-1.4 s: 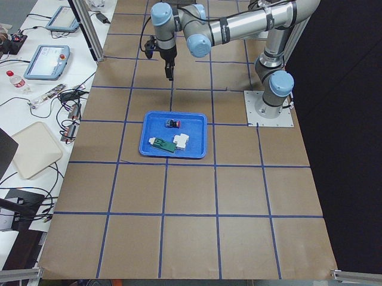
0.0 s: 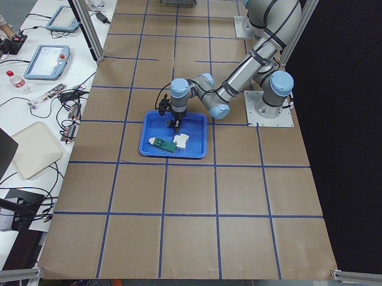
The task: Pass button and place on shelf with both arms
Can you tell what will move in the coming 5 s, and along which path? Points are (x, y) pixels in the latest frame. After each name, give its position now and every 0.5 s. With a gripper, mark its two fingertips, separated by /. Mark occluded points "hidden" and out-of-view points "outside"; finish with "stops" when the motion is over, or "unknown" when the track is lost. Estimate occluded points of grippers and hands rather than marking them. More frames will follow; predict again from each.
red and black push button: (173, 124) (168, 115) (163, 106) (163, 86) (164, 62) (166, 38) (169, 28) (172, 18) (174, 10) stops
robot's left gripper: (178, 131)/(180, 120) (177, 129)/(179, 123) (166, 117)/(170, 112) (160, 85)/(166, 82) (162, 57)/(169, 55) (166, 43)/(173, 42) (167, 31)/(174, 30) (172, 19)/(178, 19) (173, 15)/(180, 15) stops
robot's right gripper: outside outside outside outside outside outside outside outside/(181, 0) outside/(181, 3) outside/(182, 3) (168, 3)/(182, 7)

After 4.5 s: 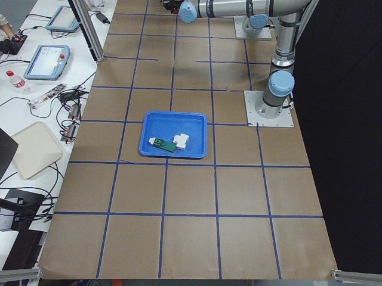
robot's left gripper: (173, 14)/(179, 14) (172, 14)/(179, 14) (172, 12)/(179, 12) (172, 12)/(179, 12) (172, 12)/(179, 12) (172, 12)/(179, 12) (170, 13)/(181, 13) (162, 23)/(177, 21) (158, 42)/(171, 37) (166, 48)/(175, 39) (173, 50)/(179, 39)
robot's right gripper: outside/(182, 3) (168, 3)/(182, 7) (168, 4)/(182, 8) (168, 3)/(182, 7) (169, 5)/(181, 8) (172, 8)/(179, 10) (172, 7)/(178, 9) (170, 4)/(176, 6) outside outside outside

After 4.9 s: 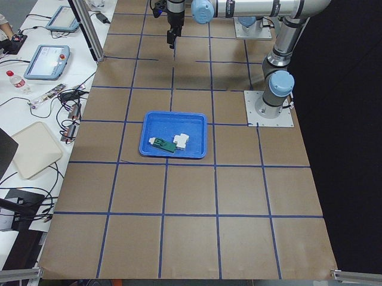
robot's left gripper: (173, 49)/(179, 38) (175, 52)/(179, 40) (177, 50)/(180, 38) (179, 51)/(181, 39) stops

